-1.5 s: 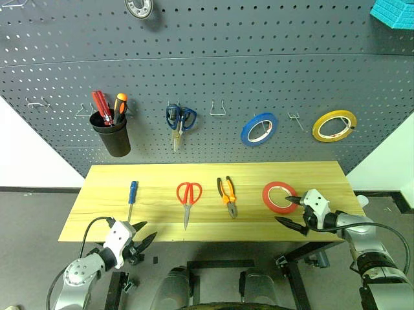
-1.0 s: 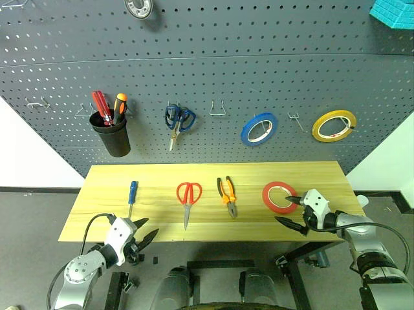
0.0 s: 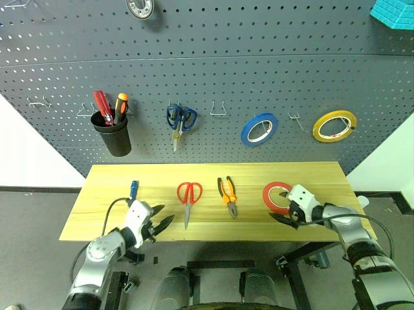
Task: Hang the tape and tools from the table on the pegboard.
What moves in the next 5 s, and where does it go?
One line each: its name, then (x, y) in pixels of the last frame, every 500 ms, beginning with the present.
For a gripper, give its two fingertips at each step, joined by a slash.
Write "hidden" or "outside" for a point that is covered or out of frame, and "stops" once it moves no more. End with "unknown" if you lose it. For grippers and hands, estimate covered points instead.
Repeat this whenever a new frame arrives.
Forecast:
red tape roll: (280, 197) (278, 197) (277, 198) (279, 192) (286, 168) (293, 145) (294, 130) (284, 127) (283, 126) (280, 125) (271, 123)
orange and black pliers: (228, 196) (227, 196) (225, 196) (224, 196) (224, 196) (224, 195) (224, 195) (223, 195) (222, 195) (220, 194) (214, 194)
red-handled scissors: (189, 201) (187, 202) (186, 203) (185, 203) (185, 202) (184, 202) (184, 201) (184, 201) (182, 201) (180, 201) (175, 202)
blue screwdriver: (132, 201) (131, 202) (129, 203) (129, 204) (128, 204) (127, 203) (127, 203) (126, 203) (125, 203) (123, 203) (117, 206)
left gripper: (165, 205)/(175, 215) (174, 205)/(183, 215) (183, 204)/(191, 215) (188, 204)/(196, 215) (190, 192)/(198, 204) (191, 180)/(200, 193) (194, 168)/(203, 182) (190, 164)/(201, 177) (168, 178)/(179, 188) (152, 189)/(161, 198) (151, 191)/(160, 199)
right gripper: (268, 213)/(279, 194) (268, 213)/(276, 198) (268, 212)/(273, 202) (272, 207)/(274, 200) (279, 185)/(281, 178) (286, 162)/(288, 155) (288, 152)/(291, 142) (276, 165)/(284, 145) (242, 184)/(254, 174) (213, 199)/(229, 198) (210, 201)/(223, 199)

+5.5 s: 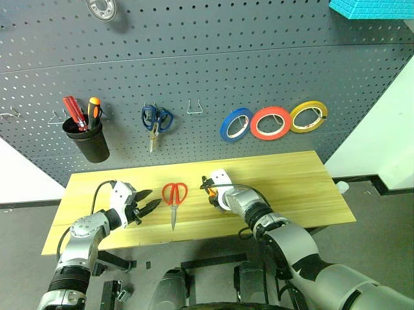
red tape roll: (271, 123) (271, 123) (276, 118) (281, 113) (285, 110) (283, 110) (284, 110) (286, 110) (286, 110) (288, 111) (289, 112)
orange and black pliers: (213, 194) (214, 190) (206, 137) (198, 85) (193, 51) (195, 54) (197, 67) (200, 77) (202, 77) (205, 78) (207, 78)
red-handled scissors: (175, 202) (175, 202) (175, 198) (175, 194) (175, 192) (175, 191) (176, 191) (177, 191) stops
blue screwdriver: (117, 206) (117, 206) (116, 202) (115, 198) (114, 195) (114, 194) (115, 194) (116, 193) (116, 193) (117, 192) (119, 191)
left gripper: (153, 190)/(162, 199) (149, 190)/(159, 198) (137, 175)/(150, 182) (125, 160)/(141, 165) (118, 144)/(137, 149) (128, 139)/(147, 145) (130, 138)/(149, 144) (130, 145)/(148, 151) (135, 167)/(149, 172) (151, 180)/(165, 182) (168, 192)/(182, 193)
right gripper: (211, 201)/(220, 199) (214, 199)/(222, 196) (204, 151)/(216, 144) (194, 103)/(209, 92) (186, 70)/(206, 57) (187, 70)/(208, 60) (184, 80)/(208, 66) (186, 101)/(215, 79) (206, 137)/(232, 105) (222, 170)/(240, 139) (239, 203)/(249, 173)

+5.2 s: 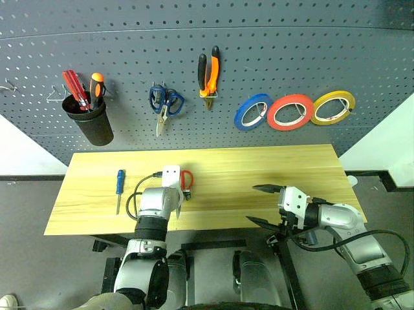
red tape roll: (290, 112) (289, 112) (289, 112) (290, 114) (288, 116) (288, 117) (287, 118) (285, 119) stops
orange and black pliers: (208, 78) (208, 78) (207, 79) (209, 80) (210, 84) (210, 85) (210, 86) (209, 87) (205, 87) stops
red-handled scissors: (180, 191) (173, 186) (165, 179) (147, 155) (135, 118) (144, 118) (154, 117) (158, 118) stops
blue screwdriver: (120, 191) (119, 191) (119, 192) (120, 192) (120, 193) (121, 193) (121, 194) (120, 195) (119, 196) (125, 191) (97, 137)
left gripper: (175, 197)/(188, 197) (171, 193)/(177, 193) (163, 189)/(167, 189) (148, 166)/(152, 167) (138, 135)/(144, 137) (131, 156)/(141, 157) (123, 177)/(139, 177) (116, 191)/(134, 191) (113, 193)/(125, 193) (124, 188)/(128, 189) (96, 137)/(103, 138)
right gripper: (246, 216)/(252, 187) (244, 215)/(250, 186) (242, 215)/(248, 184) (230, 195)/(236, 162) (223, 182)/(230, 147) (226, 189)/(233, 155) (229, 197)/(236, 164) (236, 211)/(242, 179) (245, 227)/(249, 196) (242, 215)/(248, 183) (233, 182)/(240, 150)

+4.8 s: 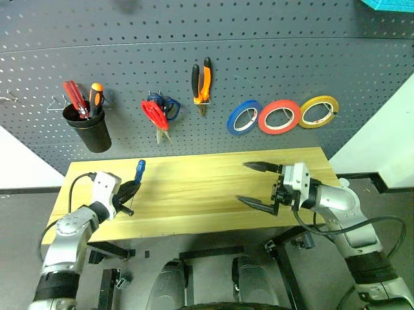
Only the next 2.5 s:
red tape roll: (280, 117) (287, 120) (284, 121) (281, 122) (274, 125) (273, 129)
orange and black pliers: (201, 87) (211, 88) (208, 90) (207, 91) (201, 98) (202, 103)
red-handled scissors: (157, 119) (162, 121) (159, 121) (160, 122) (159, 129) (160, 133)
blue screwdriver: (136, 183) (38, 67) (50, 68) (89, 120) (86, 126) (91, 131)
left gripper: (135, 181)/(140, 183) (38, 71)/(48, 70) (50, 70)/(58, 69) (50, 85)/(77, 88) (114, 177)/(135, 188) (116, 218)/(135, 227)
right gripper: (235, 196)/(243, 164) (230, 161)/(237, 130) (226, 158)/(234, 125) (228, 165)/(237, 134) (262, 204)/(274, 181) (283, 222)/(298, 201)

